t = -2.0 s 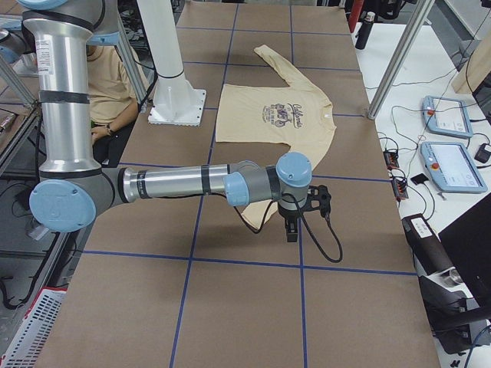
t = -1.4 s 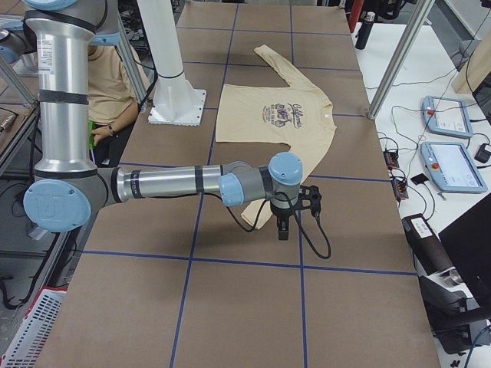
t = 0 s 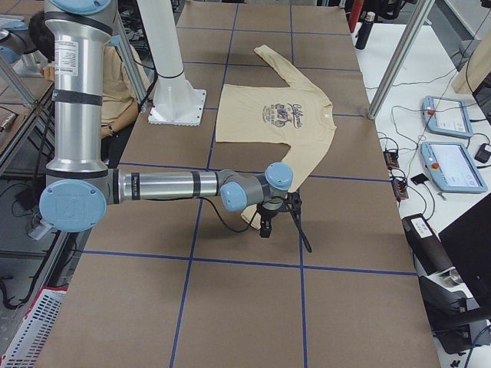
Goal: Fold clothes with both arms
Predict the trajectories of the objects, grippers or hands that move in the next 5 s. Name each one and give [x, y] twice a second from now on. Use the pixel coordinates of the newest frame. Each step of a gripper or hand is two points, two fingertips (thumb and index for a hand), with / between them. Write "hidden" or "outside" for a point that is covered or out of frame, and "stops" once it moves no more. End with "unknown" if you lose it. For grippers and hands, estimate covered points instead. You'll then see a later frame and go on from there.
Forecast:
cream long-sleeve shirt: [280, 123] [280, 123] [280, 123] [280, 123] [280, 123] [280, 123] [280, 123] [281, 121] [280, 116] [279, 112] [278, 110]
hand on the right: [94, 133]/[92, 141] outside outside outside outside outside outside [80, 66]/[77, 69] stops
robot's right gripper: [262, 212]/[263, 234] [266, 211]/[267, 232] [264, 213]/[265, 233] [260, 216]/[261, 235] [255, 221]/[256, 237] [256, 227]/[256, 228] [261, 214]/[261, 214] [280, 163]/[280, 163] [302, 113]/[302, 113] [313, 83]/[313, 83] [306, 66]/[306, 66]

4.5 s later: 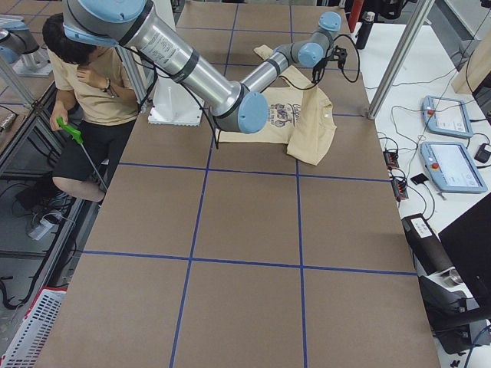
hand on the right: [81, 67]/[76, 70] [81, 67]/[76, 70] [81, 68]/[75, 70] [93, 82]/[90, 86] [115, 108]/[117, 115] outside outside outside outside outside outside
robot's left gripper: outside/[278, 0] outside/[278, 0] outside/[278, 0] outside/[280, 2] [283, 14]/[279, 18] [272, 26]/[269, 29] [264, 33]/[262, 37] [265, 40]/[263, 43] [266, 43]/[264, 45] stops
robot's right gripper: [313, 83]/[313, 83] [306, 66]/[306, 66] [300, 61]/[300, 61] [299, 57]/[299, 64] [302, 47]/[300, 62] [305, 72]/[300, 87] [304, 94]/[298, 111] [303, 102]/[297, 118] stops

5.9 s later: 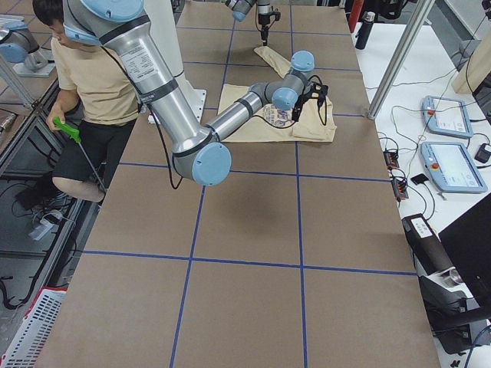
green-handled reacher tool: [81, 149] [81, 148] [79, 149] [75, 159] [72, 171] [75, 173] [77, 176] stops
smartphone: hidden hidden hidden hidden hidden hidden [87, 122] [55, 127] stops
hand on the left: [63, 120]/[57, 130] [64, 120]/[58, 129] [60, 120]/[54, 128] [61, 128]/[54, 134] [64, 137]/[56, 140] [67, 143]/[58, 144] [71, 148]/[61, 147] stops
hand on the right: outside outside outside outside outside outside [94, 115]/[89, 130] [64, 117]/[58, 133] [62, 120]/[56, 133] stops
robot's left gripper: [265, 45]/[265, 46] [265, 45]/[265, 45] [265, 44]/[265, 44] [281, 48]/[281, 48] [298, 62]/[298, 62] [305, 76]/[305, 76] [303, 91]/[304, 91] [301, 99]/[301, 99] [298, 98]/[304, 99] [284, 81]/[290, 80] [276, 70]/[280, 70]
robot's right gripper: [302, 104]/[297, 121] [302, 104]/[297, 120] [301, 104]/[295, 120] [304, 116]/[298, 134] [305, 127]/[299, 145] [306, 132]/[301, 150] [306, 133]/[301, 151] [306, 133]/[301, 152] [306, 132]/[300, 150] [287, 120]/[279, 136] [247, 125]/[236, 139]

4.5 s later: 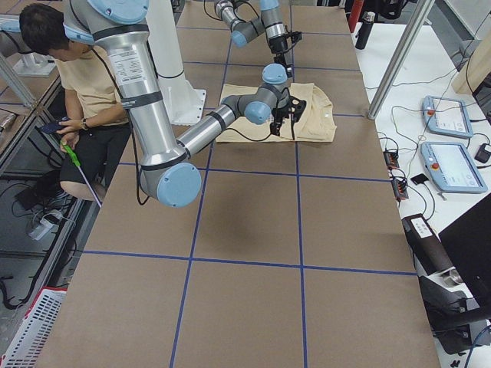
robot's left gripper: [284, 81]/[290, 79] [276, 70]/[280, 70] [276, 71]/[279, 70] [275, 71]/[279, 71] [275, 71]/[279, 71] [275, 71]/[279, 71] [275, 71]/[279, 71] [275, 72]/[279, 72] [262, 72]/[267, 74] [236, 75]/[241, 80] [227, 79]/[231, 85]
robot's right gripper: [287, 120]/[279, 136] [247, 125]/[236, 139] [229, 130]/[218, 142] [226, 133]/[215, 144] [226, 134]/[215, 145] [225, 134]/[215, 144] [223, 136]/[217, 143] [221, 139]/[220, 139] [219, 135]/[218, 136] stops

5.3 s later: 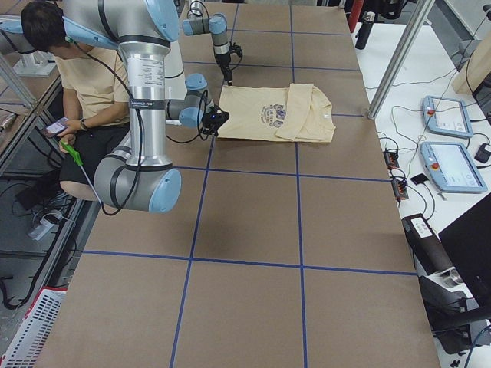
cream long-sleeve shirt: [275, 113] [275, 113] [275, 113] [275, 113] [275, 113] [275, 113] [270, 112] [269, 110] [273, 110] [280, 110] [287, 110]
hand on the right: [62, 123]/[57, 135] [57, 125]/[57, 136] [51, 126]/[57, 136] [52, 125]/[56, 135] [56, 122]/[56, 134] [57, 120]/[57, 135] [58, 122]/[56, 134] [59, 125]/[56, 134] [60, 126]/[56, 134] [61, 125]/[56, 134] [62, 122]/[56, 134]
robot's left gripper: [227, 81]/[230, 86] [224, 83]/[227, 87] [223, 84]/[225, 88] [223, 85]/[224, 87] [223, 85]/[224, 87] [224, 86]/[224, 86] [221, 81]/[221, 81] [212, 68]/[212, 68] [222, 62]/[222, 62] [253, 58]/[253, 58] [274, 59]/[274, 59]
robot's right gripper: [217, 136]/[216, 136] [217, 136]/[216, 136] [217, 136]/[216, 136] [217, 135]/[217, 136] [217, 135]/[217, 136] [217, 135]/[217, 136] [216, 133]/[216, 133] [211, 124]/[211, 124] [221, 117]/[221, 117] [262, 117]/[262, 117] [296, 117]/[296, 117]

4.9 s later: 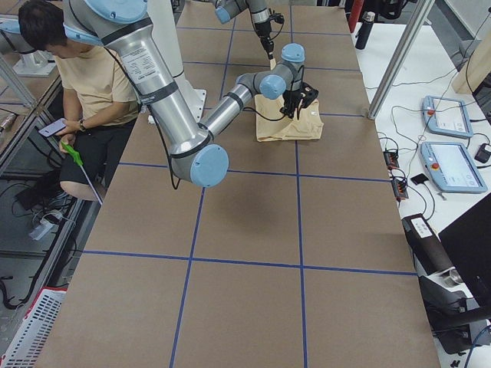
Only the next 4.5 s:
robot's left gripper: [271, 59]/[271, 59] [287, 61]/[287, 61] [298, 69]/[298, 69] [300, 72]/[300, 72] [303, 74]/[303, 74] [303, 74]/[303, 74] [303, 72]/[305, 74] [303, 67]/[306, 69] stops
robot's right gripper: [291, 118]/[291, 118] [313, 120]/[313, 120] [320, 126]/[320, 126] [319, 127]/[319, 127] [319, 130]/[319, 130] [322, 124]/[319, 129] [327, 114]/[319, 125] [312, 114]/[303, 127] [292, 112]/[279, 124] [285, 128]/[270, 139]

